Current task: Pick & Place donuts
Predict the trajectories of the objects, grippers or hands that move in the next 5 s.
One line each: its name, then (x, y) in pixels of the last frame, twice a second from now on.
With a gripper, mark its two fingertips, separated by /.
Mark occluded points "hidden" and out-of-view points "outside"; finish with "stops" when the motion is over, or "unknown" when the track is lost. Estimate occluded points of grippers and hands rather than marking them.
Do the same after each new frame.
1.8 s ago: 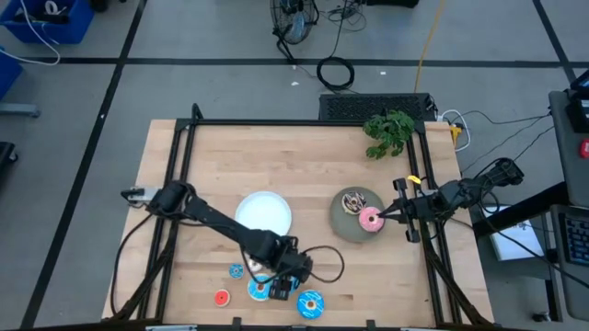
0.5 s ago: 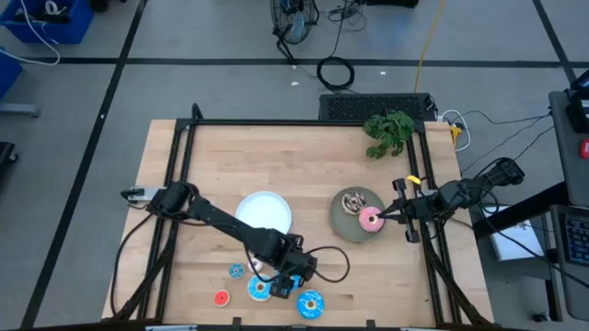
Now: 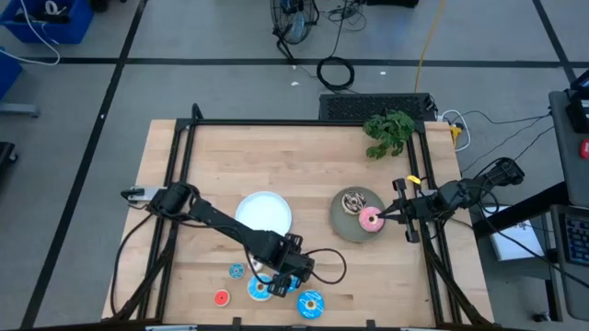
blue sprinkled donut: (287, 279) (286, 279) (289, 278) (301, 261) (331, 223) (341, 218) (346, 222) (345, 225) (344, 228) stops
robot's left gripper: (297, 262)/(291, 279) (296, 261)/(290, 278) (297, 270)/(293, 280) (302, 257)/(301, 258) (339, 211)/(339, 212) (353, 211)/(353, 211) (349, 217)/(349, 218) (349, 219)/(349, 221) (348, 220)/(347, 226) (350, 214)/(348, 226) (350, 213)/(348, 230)
robot's right gripper: (378, 216)/(378, 216) (378, 216)/(378, 216) (378, 216)/(378, 216) (378, 216)/(378, 216) (378, 215)/(378, 215) (377, 199)/(377, 199) stops

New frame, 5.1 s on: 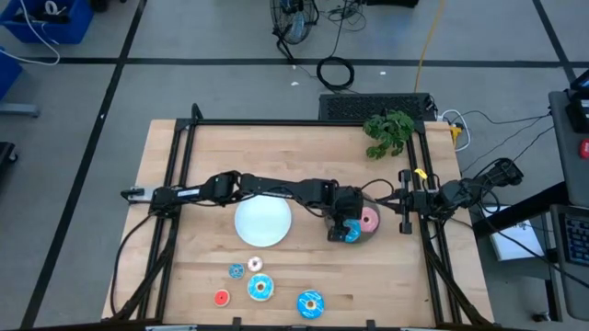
robot's left gripper: (351, 211)/(349, 230) (352, 202)/(349, 222) (318, 210)/(316, 217) (310, 186)/(310, 187) (273, 160)/(273, 160) (252, 170)/(252, 170) (240, 186)/(240, 186) (240, 195)/(240, 195) stops
robot's right gripper: (377, 200)/(377, 200) (377, 200)/(377, 200) (376, 201)/(376, 201) (375, 202)/(375, 202) (374, 203)/(374, 203) (374, 203)/(374, 203) (374, 202)/(374, 202) (375, 200)/(375, 200) (350, 208)/(350, 208) (307, 242)/(307, 242) (300, 288)/(299, 283)

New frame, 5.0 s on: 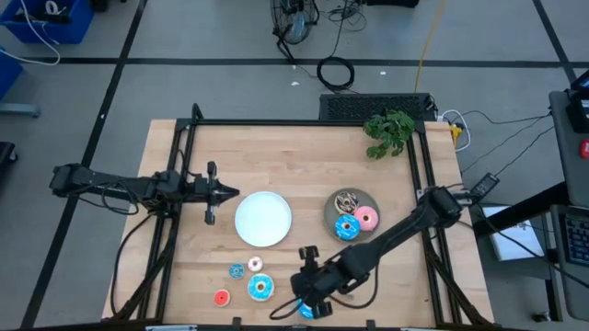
blue sprinkled donut: (310, 304) (310, 304) (310, 304) (310, 305) (309, 301) (306, 282) (302, 256) (289, 236) (277, 215) (272, 207) (273, 207)
robot's right gripper: (300, 288)/(299, 283) (307, 297)/(303, 278) (309, 305)/(305, 285) (308, 304)/(305, 285) (309, 301)/(306, 284) (309, 288)/(309, 287) (299, 239)/(299, 239) (276, 199)/(276, 199) (269, 202)/(269, 202) (272, 205)/(272, 203) (272, 206)/(272, 198)

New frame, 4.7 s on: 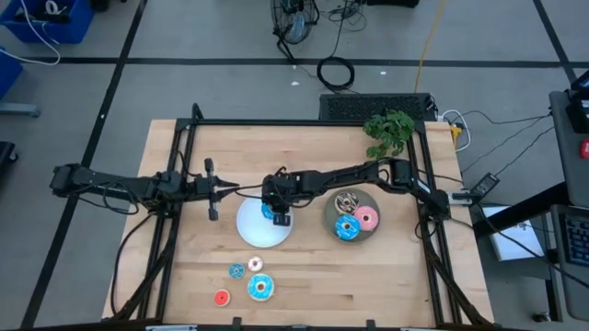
robot's right gripper: (272, 206)/(272, 201) (272, 205)/(272, 197) (273, 203)/(273, 190) (276, 211)/(275, 196) (278, 261)/(275, 247) (287, 265)/(287, 264) (276, 254)/(276, 253) (253, 280)/(253, 276) (256, 290)/(255, 278) (261, 284)/(262, 265) (267, 288)/(266, 271)

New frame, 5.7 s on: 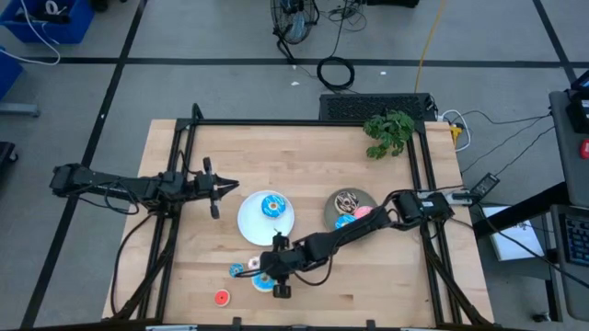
light blue frosted donut: (264, 279) (273, 246) (277, 225) (276, 226) (278, 227) stops
robot's right gripper: (266, 273)/(266, 272) (276, 232)/(276, 232) (281, 222)/(281, 221) (278, 221)/(278, 220) (282, 223)/(282, 222) (281, 224)/(282, 221) (280, 225)/(281, 217) (280, 226)/(281, 217) (288, 221)/(287, 220) (329, 203)/(329, 203) (356, 199)/(356, 199)

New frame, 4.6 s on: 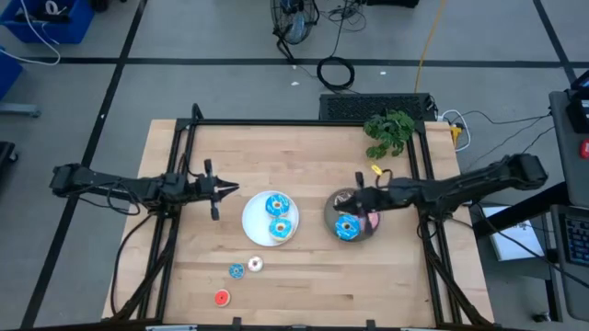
robot's left gripper: (240, 184)/(241, 186) (239, 178)/(240, 180) (240, 182)/(240, 184) (239, 177)/(240, 179) (238, 175)/(239, 177) (239, 197)/(239, 199) (223, 215)/(223, 217) (236, 238)/(237, 246) (247, 247)/(248, 263) (253, 252)/(257, 262) (252, 252)/(256, 265)
robot's right gripper: (333, 205)/(333, 205) (357, 196)/(357, 196) (365, 200)/(365, 200) (367, 195)/(367, 195) (373, 195)/(373, 195) (372, 196)/(372, 196) stops

